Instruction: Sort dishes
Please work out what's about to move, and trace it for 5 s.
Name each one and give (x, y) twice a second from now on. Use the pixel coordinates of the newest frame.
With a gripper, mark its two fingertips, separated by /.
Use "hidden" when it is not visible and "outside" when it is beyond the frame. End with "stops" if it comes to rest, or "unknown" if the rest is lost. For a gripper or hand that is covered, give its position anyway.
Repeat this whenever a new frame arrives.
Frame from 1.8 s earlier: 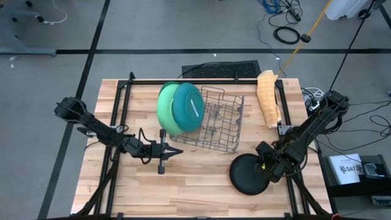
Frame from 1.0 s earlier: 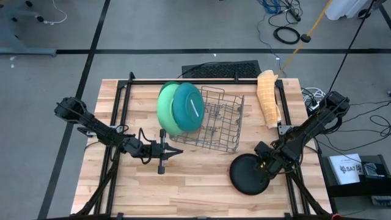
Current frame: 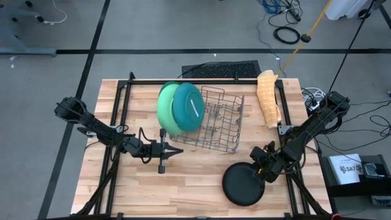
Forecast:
black plate: (243, 184) (241, 180) (235, 180) (221, 176) (210, 153) (212, 122) (213, 108) (212, 106) stops
robot's left gripper: (183, 152)/(183, 152) (183, 152)/(183, 152) (183, 152)/(183, 152) (184, 150)/(183, 154) (189, 140)/(191, 154) (185, 119)/(190, 133) (187, 109)/(194, 120) (199, 99)/(204, 106) (204, 106)/(208, 117) (195, 93)/(202, 104) (200, 93)/(204, 101)
robot's right gripper: (252, 166)/(252, 166) (250, 162)/(250, 162) (245, 162)/(245, 161) (228, 156)/(228, 156) (219, 139)/(219, 139) (231, 105)/(231, 105) (231, 102)/(231, 102) (231, 101)/(231, 101) (235, 99)/(235, 99) (236, 98)/(236, 98) (233, 100)/(233, 100)

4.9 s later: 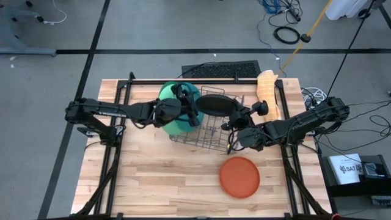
black plate: (216, 105) (214, 110) (212, 115) (211, 120) (209, 117) (213, 113) (214, 113) (210, 120) (208, 117) (207, 114) (208, 113)
robot's left gripper: (199, 92)/(204, 103) (201, 92)/(201, 93) (202, 87)/(202, 87) (211, 111)/(211, 111) (216, 118)/(216, 118) (218, 108)/(218, 108) (213, 100)/(213, 100) (207, 102)/(207, 102) (211, 100)/(211, 100) (211, 103)/(211, 103) (213, 106)/(213, 106)
robot's right gripper: (234, 99)/(234, 99) (231, 101)/(231, 101) (217, 125)/(221, 117) (226, 139)/(230, 129) (232, 141)/(235, 133) (232, 141)/(235, 133) (232, 141)/(235, 133) (232, 141)/(235, 132) (231, 137)/(234, 129) stops

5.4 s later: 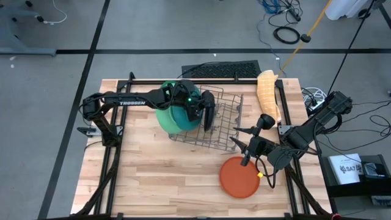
black plate: (209, 112) (210, 113) (209, 112) (208, 111) (206, 111) (203, 109) (199, 109) (195, 108) stops
robot's left gripper: (214, 106)/(214, 106) (214, 103)/(212, 104) (213, 98)/(211, 100) (212, 95)/(210, 97) (207, 86)/(205, 88) (204, 78)/(202, 81) (192, 87)/(193, 91) (179, 111)/(179, 117) (187, 148)/(185, 152) (170, 143)/(168, 149) (170, 148)/(169, 154)
robot's right gripper: (231, 136)/(234, 128) (229, 132)/(233, 124) (219, 121)/(222, 114) (215, 114)/(218, 108) (212, 113)/(215, 107) (208, 107)/(211, 101) (198, 115)/(200, 108) (203, 130)/(204, 122) (230, 159)/(229, 151) (243, 193)/(241, 186) (249, 200)/(248, 193)

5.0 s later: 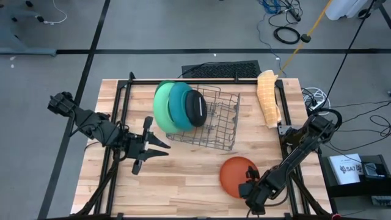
orange plate: (239, 177) (238, 179) (237, 181) (234, 179) (229, 177) (224, 176) (221, 175) (217, 175) (212, 171) (211, 144) (212, 113)
robot's left gripper: (170, 148)/(169, 154) (170, 148)/(169, 154) (182, 155)/(181, 160) (204, 171)/(202, 175) (208, 174)/(206, 178) (207, 175)/(205, 178) (206, 178)/(204, 181) (202, 183)/(202, 183) (197, 184)/(197, 184) (189, 164)/(189, 164) (211, 118)/(211, 118)
robot's right gripper: (249, 200)/(248, 193) (247, 194)/(247, 193) (246, 200)/(246, 200) (242, 197)/(242, 197) (237, 196)/(237, 196) (233, 194)/(233, 194) (230, 192)/(230, 192) (229, 193)/(229, 191) (231, 186)/(228, 178) (239, 169)/(237, 161) (238, 163)/(237, 156)

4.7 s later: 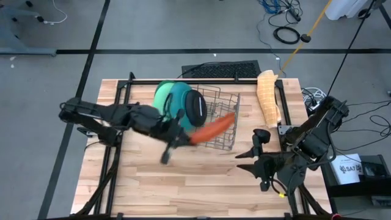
orange plate: (212, 128) (211, 102) (213, 105) (213, 107) (213, 107) (213, 108) (213, 109) (212, 109) (210, 109) (208, 110) (205, 111)
robot's left gripper: (197, 145)/(197, 145) (210, 110)/(210, 111) (215, 112)/(215, 112) (214, 113)/(214, 113) (215, 113)/(215, 113) (216, 114)/(216, 114) (215, 116)/(215, 116) (213, 116)/(216, 118) (210, 112)/(216, 118) (209, 109)/(216, 116) (201, 103)/(209, 112)

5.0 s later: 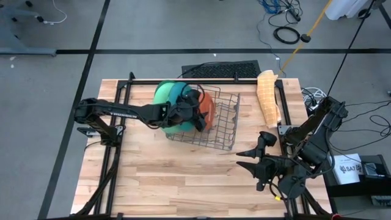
robot's left gripper: (201, 103)/(209, 112) (200, 94)/(207, 105) (174, 101)/(174, 102) (159, 110)/(159, 110) (162, 118)/(162, 118) (161, 127)/(161, 127) (160, 127)/(160, 127) (156, 127)/(156, 127) stops
robot's right gripper: (237, 161)/(237, 154) (237, 159)/(237, 152) (228, 152)/(228, 152) (245, 127)/(245, 127) (253, 125)/(253, 125) (250, 130)/(250, 130) (248, 131)/(248, 131) (249, 129)/(249, 129) stops

